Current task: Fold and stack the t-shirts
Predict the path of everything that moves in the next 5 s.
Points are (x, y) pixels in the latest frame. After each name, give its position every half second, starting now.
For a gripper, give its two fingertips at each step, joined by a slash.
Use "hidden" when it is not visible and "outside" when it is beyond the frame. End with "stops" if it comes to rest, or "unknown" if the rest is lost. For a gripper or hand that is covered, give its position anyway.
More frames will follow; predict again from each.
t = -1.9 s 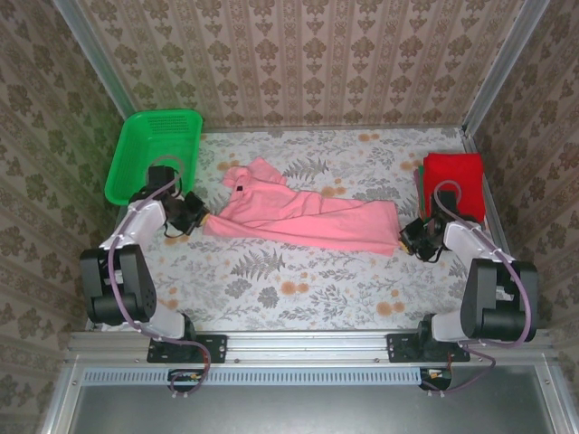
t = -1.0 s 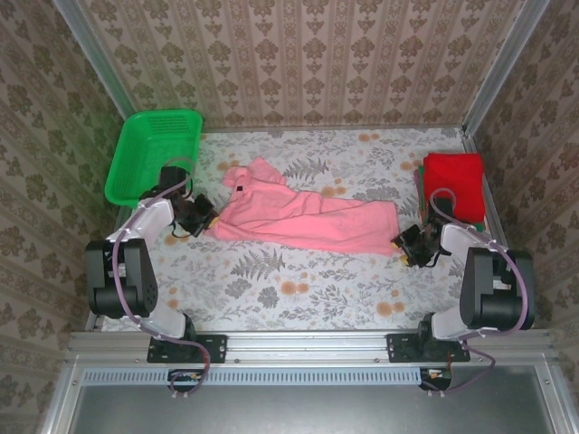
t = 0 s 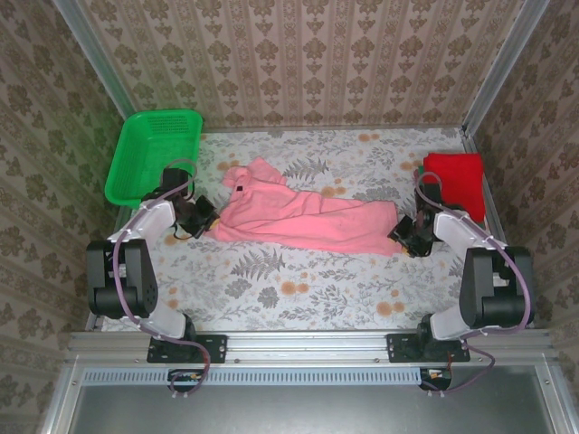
pink t-shirt: (302, 213) (302, 213) (303, 214) (303, 214) (303, 214) (305, 209) (313, 185) (286, 148) (288, 175) (287, 146) (298, 94)
robot's left gripper: (217, 221)/(217, 221) (217, 221)/(217, 221) (217, 221)/(217, 221) (217, 221)/(217, 221) (218, 221)/(218, 221) (217, 220)/(217, 220) (180, 148)/(181, 148) (132, 100)/(133, 100) (120, 82)/(120, 82) (159, 55)/(159, 55) (158, 55)/(158, 55)
robot's right gripper: (393, 241)/(402, 249) (391, 248)/(401, 255) (398, 251)/(398, 251) (392, 235)/(396, 238) (387, 232)/(392, 237) (392, 232)/(392, 232) (410, 141)/(410, 141) (455, 102)/(455, 102) (460, 89)/(460, 89) (424, 65)/(424, 65) (452, 75)/(452, 75)

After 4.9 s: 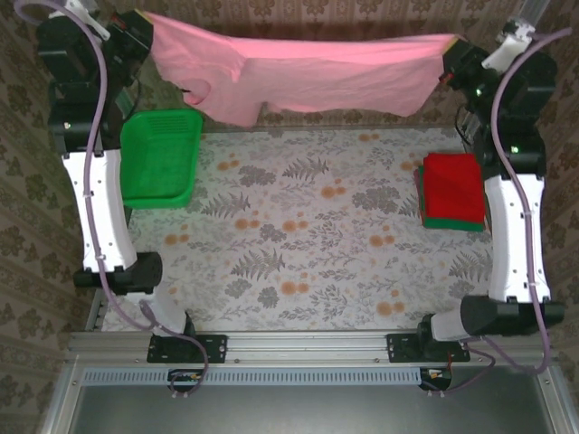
pink t-shirt: (294, 74) (312, 174) (312, 184) (313, 194) (317, 206) (317, 210) (318, 212) (314, 206) (311, 201) stops
robot's left gripper: (145, 18)/(145, 18) (208, 200)/(209, 199) (218, 226)/(218, 226) (213, 238)/(213, 238) (212, 249)/(212, 249) (196, 235)/(219, 217) (240, 208)/(262, 195) (227, 216)/(248, 202) (220, 209)/(243, 193) (203, 229)/(230, 222) (212, 258)/(231, 253)
robot's right gripper: (454, 42)/(454, 42) (414, 197)/(414, 197) (406, 238)/(406, 238) (415, 249)/(415, 249) (417, 267)/(417, 267) (412, 240)/(431, 256) (391, 208)/(410, 220) (385, 188)/(401, 199) (381, 176)/(398, 189) (387, 212)/(406, 226) (391, 228)/(408, 243)

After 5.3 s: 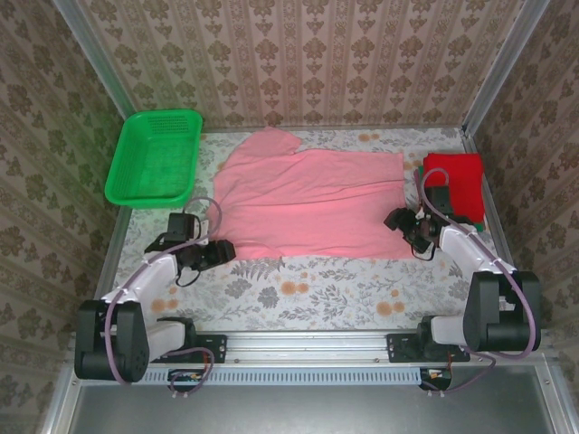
pink t-shirt: (310, 200) (310, 200) (310, 200) (310, 200) (310, 200) (310, 200) (310, 193) (309, 187) (308, 183) stops
robot's left gripper: (218, 258)/(232, 253) (221, 255)/(229, 253) (223, 257)/(225, 256) (223, 258)/(223, 258) (221, 259)/(222, 259) (218, 251)/(218, 251) (215, 223)/(215, 223) (216, 204)/(217, 204) (221, 188)/(221, 188) (222, 187)/(223, 187) (226, 186)/(226, 185)
robot's right gripper: (389, 224)/(406, 239) (389, 224)/(406, 239) (389, 222)/(406, 238) (403, 244)/(414, 256) (408, 253)/(412, 257) (416, 247)/(416, 247) (420, 218)/(420, 218) (417, 205)/(417, 205) (416, 199)/(416, 199) (414, 197)/(414, 197) (411, 196)/(411, 196)

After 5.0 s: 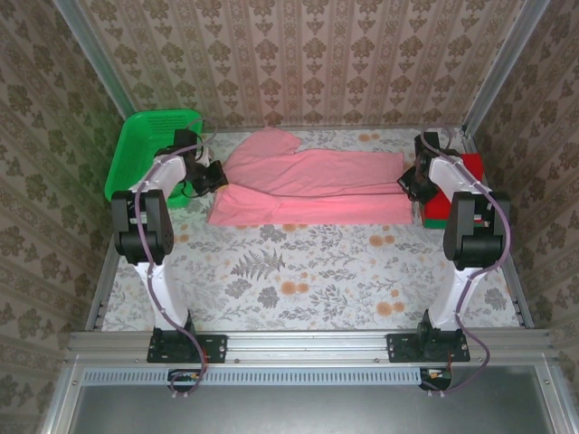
pink t-shirt: (308, 182) (308, 181) (308, 181) (308, 181) (310, 190) (311, 212) (310, 224) stops
robot's left gripper: (226, 186)/(226, 185) (226, 179)/(226, 179) (220, 185)/(234, 175) (234, 187)/(255, 176) (234, 213)/(256, 202) (229, 244)/(252, 233) (223, 236)/(250, 224) (229, 175)/(255, 178) (235, 176)/(249, 182) (237, 181)/(244, 183) (240, 182)/(240, 182)
robot's right gripper: (411, 196)/(411, 196) (411, 193)/(411, 193) (397, 177)/(412, 192) (370, 184)/(389, 196) (375, 210)/(393, 223) (387, 242)/(406, 256) (386, 230)/(406, 244) (386, 202)/(406, 215) (386, 199)/(405, 213) (386, 186)/(404, 200) (391, 187)/(408, 202)

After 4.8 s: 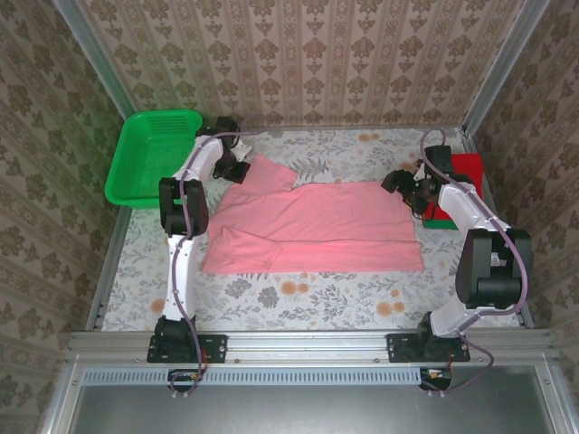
pink t-shirt: (310, 224) (310, 224) (310, 224) (310, 224) (310, 223) (311, 226) (311, 233) (310, 242) (311, 247) (312, 249) (315, 245)
robot's left gripper: (240, 182)/(240, 182) (240, 182)/(240, 182) (240, 182)/(240, 182) (240, 182)/(241, 182) (244, 182)/(245, 182) (241, 174)/(241, 174) (235, 189)/(235, 189) (223, 205)/(223, 205) (217, 226)/(217, 226) (217, 246)/(217, 246) (214, 235)/(214, 235)
robot's right gripper: (386, 187)/(404, 202) (396, 184)/(409, 194) (395, 175)/(404, 181) (399, 179)/(404, 183) (402, 184)/(402, 184) (412, 185)/(412, 185) (419, 204)/(419, 204) (426, 224)/(426, 224) (426, 247)/(426, 247) (424, 259)/(424, 259) (424, 209)/(424, 209)

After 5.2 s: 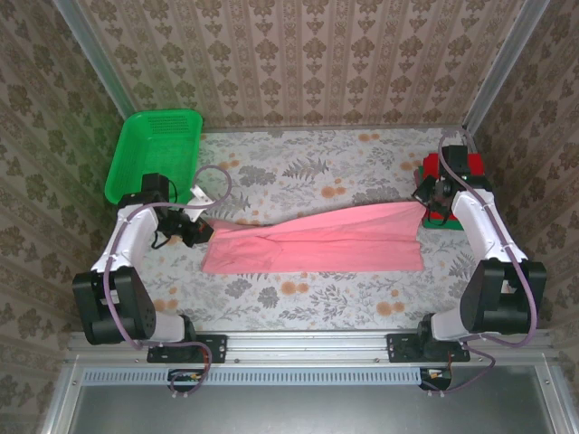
robot's left gripper: (214, 234)/(214, 234) (216, 240)/(216, 240) (213, 224)/(213, 224) (210, 241)/(210, 241) (213, 249)/(213, 250) (197, 246)/(217, 258) (229, 223)/(255, 223) (227, 243)/(252, 233) (225, 240)/(250, 230) stops
robot's right gripper: (426, 200)/(426, 200) (425, 220)/(425, 220) (424, 183)/(424, 183) (424, 220)/(424, 220) (423, 236)/(423, 236) (411, 225)/(432, 241) (377, 225)/(396, 235) (370, 237)/(383, 243) (347, 249)/(350, 249) (349, 256)/(353, 257) (318, 249)/(323, 249)

